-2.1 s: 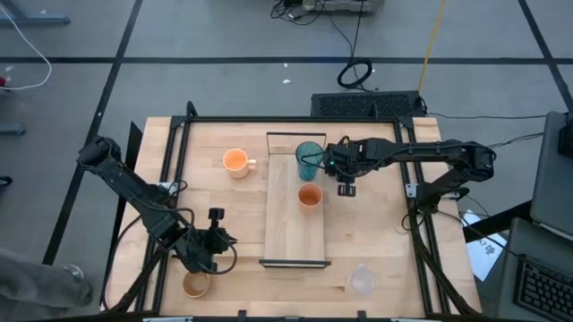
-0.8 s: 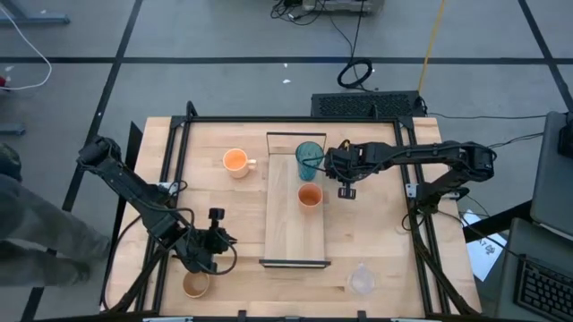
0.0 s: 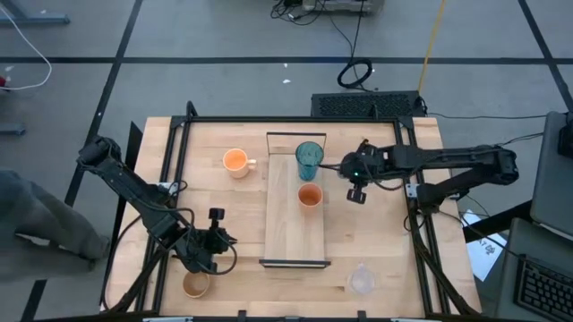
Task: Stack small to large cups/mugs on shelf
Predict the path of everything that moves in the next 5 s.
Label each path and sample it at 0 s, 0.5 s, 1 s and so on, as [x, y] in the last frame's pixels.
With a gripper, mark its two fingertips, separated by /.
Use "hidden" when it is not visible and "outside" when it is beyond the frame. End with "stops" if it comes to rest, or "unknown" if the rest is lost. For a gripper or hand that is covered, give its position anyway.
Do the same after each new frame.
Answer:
blue plastic cup: hidden [345, 177] [334, 192] [325, 206] [317, 218] [311, 226] [311, 228] stops
robot's right gripper: [348, 175]/[348, 175] [345, 186]/[345, 186] [337, 202]/[337, 202] [328, 227]/[328, 227] [314, 240]/[314, 240] [314, 237]/[314, 237] [313, 242]/[313, 242] [315, 240]/[315, 240] stops

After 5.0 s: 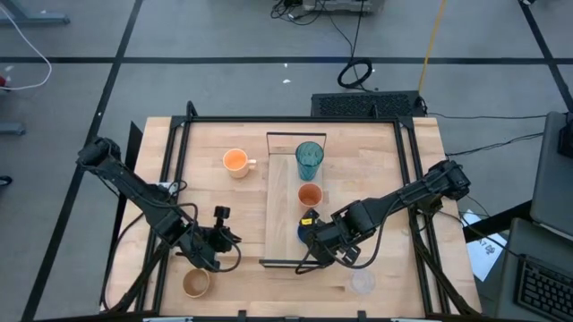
robot's left gripper: [241, 239]/[241, 240] [241, 239]/[241, 240] [241, 239]/[241, 240] [241, 239]/[241, 240] [241, 239]/[241, 240] [242, 238]/[242, 239] [246, 231]/[245, 232] [246, 230]/[246, 231] [246, 229]/[246, 230] [246, 229]/[246, 230] [249, 222]/[249, 223]
robot's right gripper: [319, 242]/[318, 242] [319, 243]/[318, 243] [319, 244]/[317, 242] [319, 247]/[311, 241] [320, 243]/[312, 235] [329, 242]/[325, 230] [330, 244]/[328, 236] [326, 245]/[325, 239] [326, 244]/[325, 240] [324, 239]/[324, 237] [328, 234]/[328, 231]

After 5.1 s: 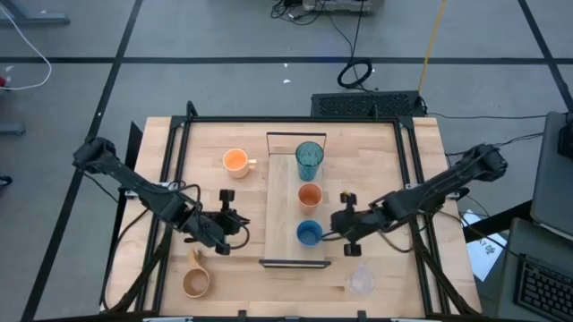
robot's left gripper: [249, 220]/[249, 222] [247, 216]/[246, 217] [238, 219]/[237, 220] [230, 223]/[230, 224] [225, 205]/[225, 206] [227, 199]/[227, 200] [230, 181]/[230, 185] [228, 169]/[229, 177] [231, 166]/[231, 174] [232, 161]/[232, 169] [234, 160]/[234, 170]
robot's right gripper: [331, 230]/[331, 227] [336, 209]/[336, 206] [335, 209]/[335, 206] [335, 209]/[335, 206] [335, 209]/[335, 206] [336, 215]/[336, 212] stops

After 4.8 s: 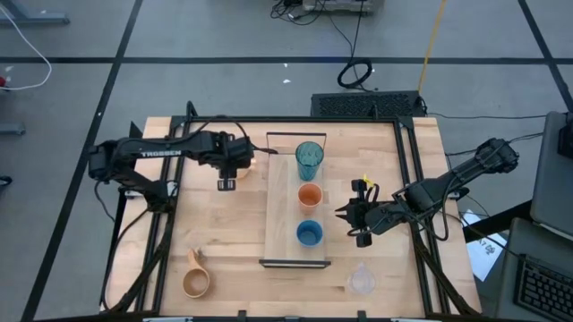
light orange mug: [236, 163] [236, 163] [236, 163] [237, 163] [239, 164] [247, 166] [254, 166] [261, 164] [269, 162] stops
robot's left gripper: [233, 162]/[233, 170] [234, 162]/[234, 173] [235, 166]/[235, 175] [235, 171]/[235, 173] [236, 175]/[236, 175] [247, 179]/[247, 179] [257, 179]/[257, 179] [265, 176]/[265, 177] [272, 171]/[272, 171] [273, 168]/[273, 169] [274, 166]/[274, 167]

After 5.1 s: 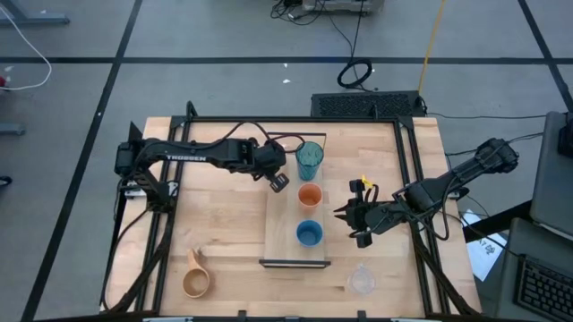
robot's left gripper: [276, 166]/[276, 166] [276, 165]/[276, 165] [277, 164]/[277, 164] [277, 165]/[277, 165] [279, 164]/[280, 165] [283, 163]/[284, 164] [287, 163]/[288, 164] [270, 160]/[271, 161] [251, 166]/[252, 168] [248, 163]/[249, 164] [255, 163]/[256, 164]

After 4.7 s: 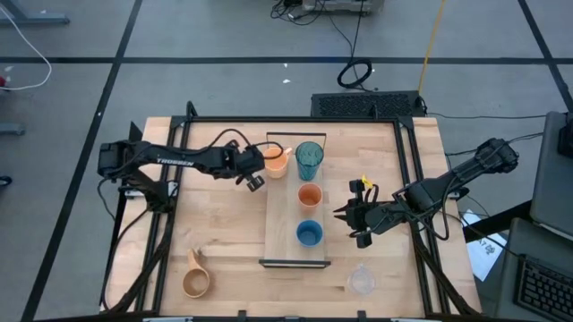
robot's left gripper: [252, 163]/[253, 164] [258, 165]/[259, 166] [264, 168]/[265, 169] [266, 169]/[267, 171] [258, 181]/[258, 182] [254, 188]/[254, 190] [252, 189]/[252, 190] [248, 191]/[248, 193] [247, 203]/[247, 205] [247, 209]/[248, 211] [249, 210]/[249, 212]
robot's right gripper: [334, 215]/[334, 212] [335, 215]/[334, 212] [334, 215]/[334, 212] [334, 215]/[334, 212] [333, 215]/[333, 212] [329, 216]/[329, 213] [330, 223]/[330, 220] [327, 246]/[327, 243] [343, 290]/[343, 287] [357, 310]/[359, 300] [361, 302]/[364, 288]

